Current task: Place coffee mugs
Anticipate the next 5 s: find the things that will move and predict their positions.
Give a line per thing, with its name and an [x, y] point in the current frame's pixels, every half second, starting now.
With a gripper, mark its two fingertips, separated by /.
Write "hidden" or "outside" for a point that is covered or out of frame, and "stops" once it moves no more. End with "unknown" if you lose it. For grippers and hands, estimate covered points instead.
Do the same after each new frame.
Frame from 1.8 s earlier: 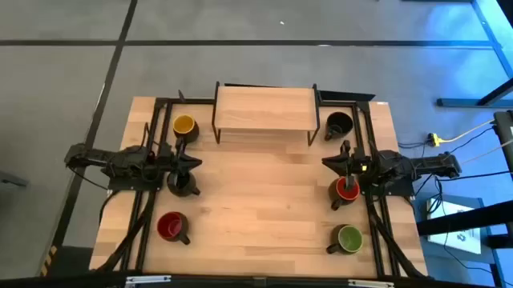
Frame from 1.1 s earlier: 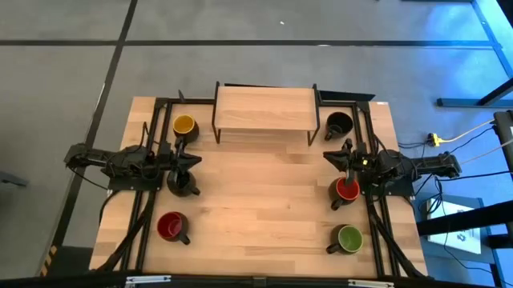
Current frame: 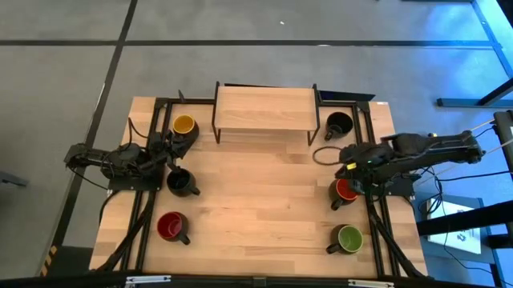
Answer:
black mug with bright red interior: [344, 192] [344, 192] [344, 192] [344, 192] [344, 193] [342, 188] [327, 158] [311, 127] [304, 104] [306, 95] [305, 97]
robot's right gripper: [336, 179]/[336, 178] [346, 181]/[347, 179] [348, 181]/[353, 170] [344, 182]/[348, 173] [347, 185]/[349, 178] [342, 180]/[342, 179] [315, 160]/[315, 159] [298, 117]/[298, 117] [311, 85]/[311, 85] [311, 83]/[311, 83] [310, 87]/[311, 86]

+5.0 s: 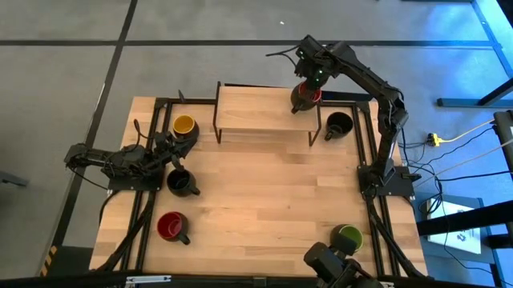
robot's left gripper: [197, 139]/[197, 140] [197, 139]/[197, 140] [197, 139]/[197, 140] [197, 139]/[197, 140] [197, 139]/[197, 140] [197, 139]/[197, 140] [197, 139]/[197, 140] [197, 139]/[197, 139] [197, 139]/[198, 145] [226, 157]/[226, 163] [239, 172]/[240, 179]
robot's right gripper: [310, 87]/[311, 86] [307, 85]/[310, 80] [304, 76]/[307, 70] [281, 94]/[283, 87] [283, 96]/[283, 96] [290, 101]/[290, 101] [294, 102]/[294, 102] [291, 116]/[291, 116] [309, 164]/[309, 164] [332, 210]/[332, 210] [354, 231]/[360, 224]

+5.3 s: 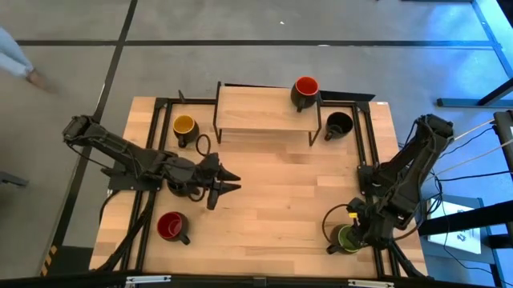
black mug with green interior: [345, 239] [344, 239] [329, 230] [299, 203] [291, 195] [284, 187] stops
robot's left gripper: [241, 180]/[241, 187] [241, 183]/[241, 190] [235, 178]/[235, 186] [219, 167]/[219, 174] [219, 165]/[219, 171] [219, 165]/[219, 172] [219, 164]/[219, 171] [221, 164]/[221, 171] [229, 172]/[229, 179] [226, 182]/[226, 189] [225, 183]/[225, 191]
robot's right gripper: [353, 236]/[360, 229] [354, 230]/[355, 229] [335, 218]/[335, 218] [300, 183]/[300, 183] [287, 172]/[287, 172] [285, 176]/[285, 173] [286, 184]/[291, 175] [282, 214]/[290, 207] [281, 219]/[289, 212] [274, 226]/[281, 220] [261, 218]/[266, 211]

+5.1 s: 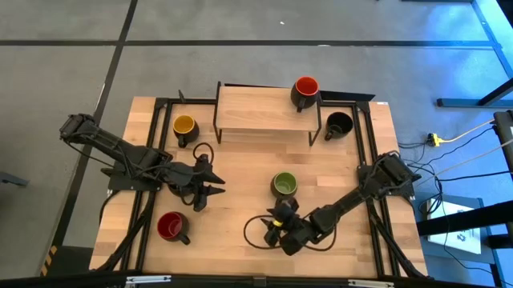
black mug with green interior: [284, 187] [285, 185] [285, 183] [288, 180] [287, 176] [275, 172] [264, 169] [256, 138] [248, 150] [250, 164] [254, 175]
robot's left gripper: [225, 184]/[225, 191] [226, 181]/[226, 188] [226, 181]/[226, 188] [226, 180]/[226, 187] [225, 179]/[226, 186] [215, 174]/[215, 181] [214, 167]/[214, 174] [216, 161]/[216, 168] [218, 154]/[219, 161] [223, 162]/[223, 169] [224, 163]/[225, 170]
robot's right gripper: [262, 221]/[267, 213] [282, 211]/[289, 204] [280, 205]/[288, 201] [280, 196]/[286, 193] [285, 193]/[285, 193] [271, 202]/[271, 202] [251, 195]/[251, 195] [245, 159]/[245, 159] [242, 169]/[242, 169] [251, 191]/[251, 191] [250, 197]/[250, 196]

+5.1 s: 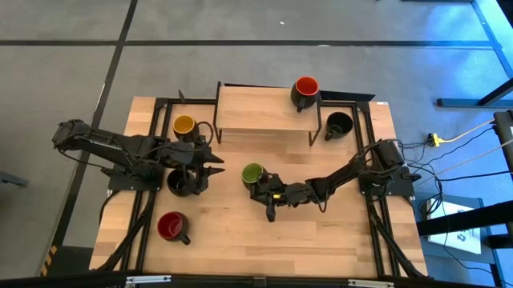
black mug with green interior: [255, 178] [259, 178] [261, 178] [259, 174] [259, 170] [259, 170] [258, 170] [257, 170] [254, 158] [261, 132] [276, 104]
robot's left gripper: [224, 162]/[225, 169] [224, 162]/[225, 169] [224, 160]/[225, 167] [225, 158]/[226, 165] [225, 158]/[226, 165] [225, 160]/[225, 167] [225, 160]/[225, 167] [224, 161]/[225, 168] [214, 167]/[213, 174] [209, 159]/[209, 166] [209, 158]/[209, 166]
robot's right gripper: [250, 197]/[250, 197] [252, 199]/[253, 196] [263, 197]/[266, 190] [270, 175]/[275, 169] [274, 174]/[278, 167] [272, 184]/[277, 177] [269, 180]/[273, 174] [270, 179]/[271, 178] [263, 176]/[264, 174] [274, 143]/[276, 142] [281, 114]/[283, 114]

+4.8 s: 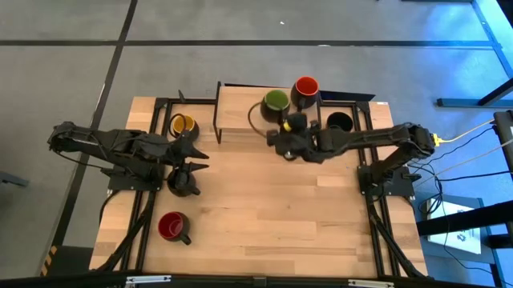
black mug with green interior: [275, 107] [277, 98] stops
robot's right gripper: [281, 120]/[283, 120] [280, 112]/[283, 112] [281, 108]/[283, 108] [281, 106]/[283, 106] [282, 104]/[284, 105] [281, 103]/[287, 103] [276, 103]/[286, 103] [271, 104]/[280, 103] [261, 129]/[269, 123] [259, 185]/[265, 177] [271, 202]/[275, 194]

